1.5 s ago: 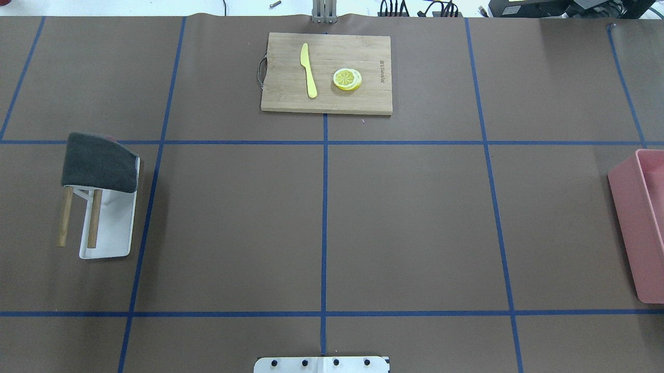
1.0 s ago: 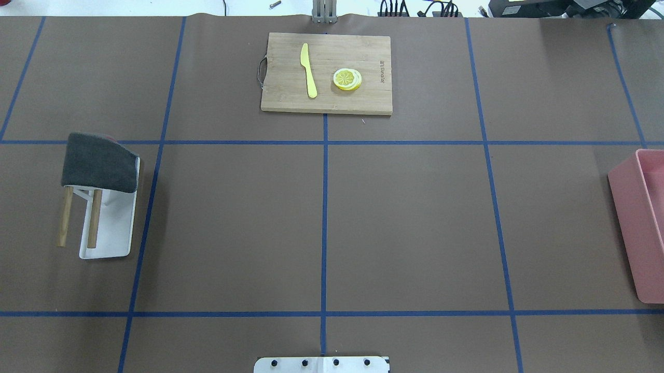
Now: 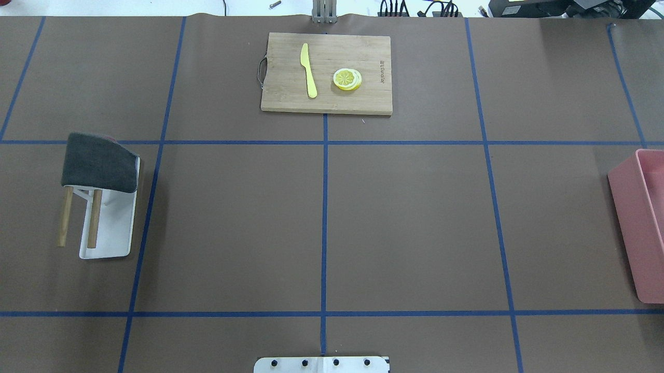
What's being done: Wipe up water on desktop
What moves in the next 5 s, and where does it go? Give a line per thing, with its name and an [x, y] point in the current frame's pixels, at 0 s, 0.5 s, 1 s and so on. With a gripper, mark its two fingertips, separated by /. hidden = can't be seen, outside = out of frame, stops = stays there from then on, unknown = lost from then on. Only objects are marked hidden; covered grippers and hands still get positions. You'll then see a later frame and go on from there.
robot's left gripper: outside outside outside outside outside outside outside outside outside/[21, 127] [17, 154]/[57, 144] [30, 159]/[68, 150]

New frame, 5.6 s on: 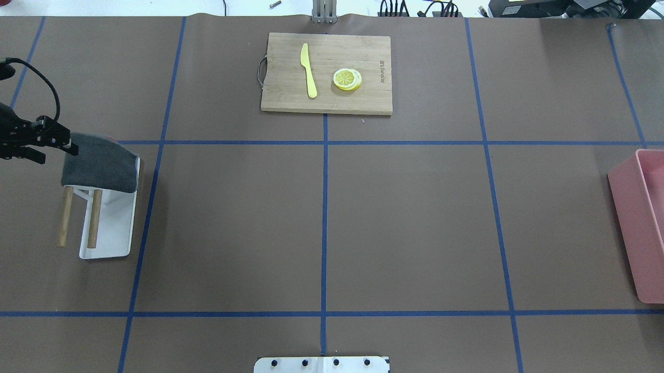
dark grey cloth: [100, 162] [100, 162] [100, 162] [99, 162] [99, 162] [95, 159] [84, 151] [49, 124] [65, 100] [115, 95] [171, 95]
robot's left gripper: [43, 158]/[76, 151] [49, 160]/[76, 154] [57, 161]/[81, 156] [61, 161]/[82, 156] [67, 161]/[76, 159] [67, 159]/[68, 159] [56, 146]/[57, 146] [21, 116]/[22, 116] [40, 86]/[41, 85] [94, 79]/[95, 78] [152, 76]/[153, 75]
robot's right gripper: outside outside outside outside outside outside outside outside outside outside [602, 106]/[627, 87]

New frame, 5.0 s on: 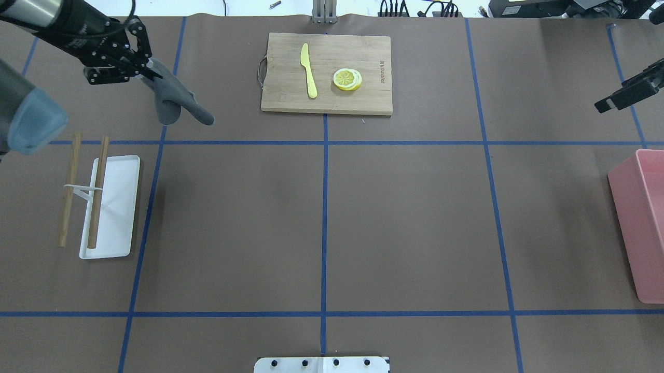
dark grey cloth: [174, 95] [215, 106] [257, 117] [298, 128] [327, 145] [355, 162] [364, 168] [366, 170] [369, 173] [373, 174] [379, 175]
robot's left gripper: [156, 77]/[157, 76] [217, 93]/[218, 92] [262, 106]/[263, 105] [296, 110]/[297, 109] [331, 130]/[332, 129] [352, 144]/[353, 143] [360, 150]/[361, 150] [362, 152]/[363, 151] [364, 154]/[365, 153] [361, 157]/[371, 148] [342, 162]/[375, 130]
robot's right gripper: [598, 108]/[623, 88] [531, 122]/[554, 104] [467, 137]/[491, 115] [416, 162]/[440, 135] [387, 176]/[412, 147] [375, 189]/[400, 160] [373, 191]/[398, 162] [370, 186]/[388, 171] [376, 180]/[376, 180] [377, 180]/[377, 179] [393, 173]/[394, 172]

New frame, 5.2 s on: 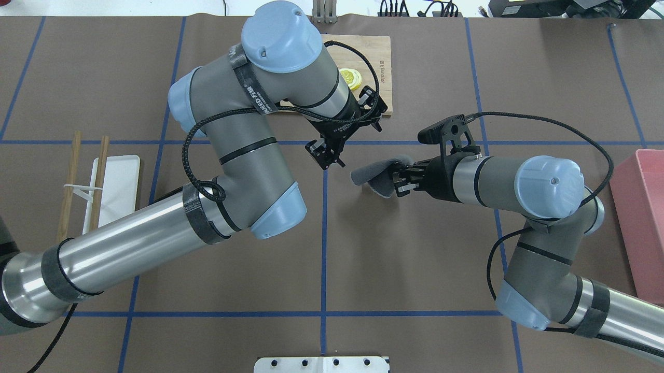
dark grey cloth: [381, 175] [451, 144] [484, 154] [511, 169] [533, 184] [517, 215] [500, 260] [500, 262] [525, 210] [530, 170] [530, 155]
robot's left gripper: [335, 153]/[368, 121] [295, 133]/[328, 99] [257, 129]/[290, 98] [237, 135]/[271, 108] [230, 137]/[265, 111] [224, 138]/[259, 113] stops
robot's right gripper: [409, 165]/[410, 165] [484, 134]/[485, 133] [547, 129]/[547, 128] [564, 181]/[564, 180] [545, 217]/[545, 217] [530, 254]/[530, 253] [510, 297]/[510, 296] [520, 275]/[520, 274] [545, 212]/[545, 212] [554, 159]/[555, 159] [541, 165]/[541, 165]

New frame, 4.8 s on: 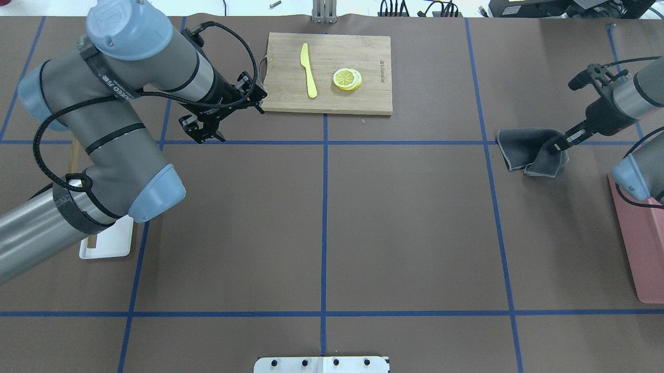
dark grey cloth: [532, 151] [528, 160] [540, 245] [538, 268] [534, 225] [546, 172] [571, 124] [613, 96] [657, 106] hidden hidden
robot's right gripper: [549, 152]/[550, 152] [541, 195]/[541, 195] [562, 264]/[562, 264] [556, 281]/[557, 281] [543, 220]/[544, 220] [551, 165]/[551, 165] [577, 105]/[578, 105] outside outside outside outside

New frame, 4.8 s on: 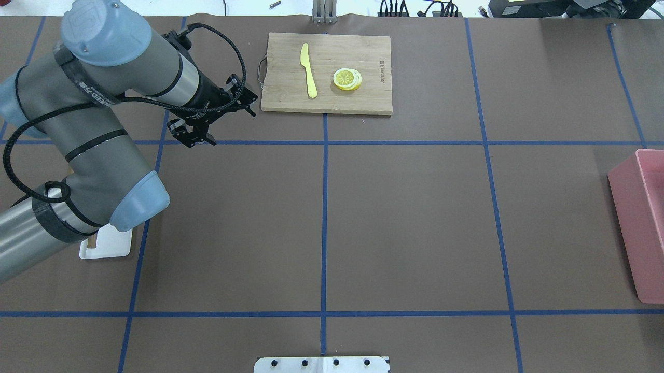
robot's left gripper: [215, 140]/[251, 114] [216, 141]/[252, 116] [216, 142]/[252, 117] [216, 142]/[252, 117] [210, 142]/[246, 117] [94, 128]/[136, 109] outside outside outside outside outside

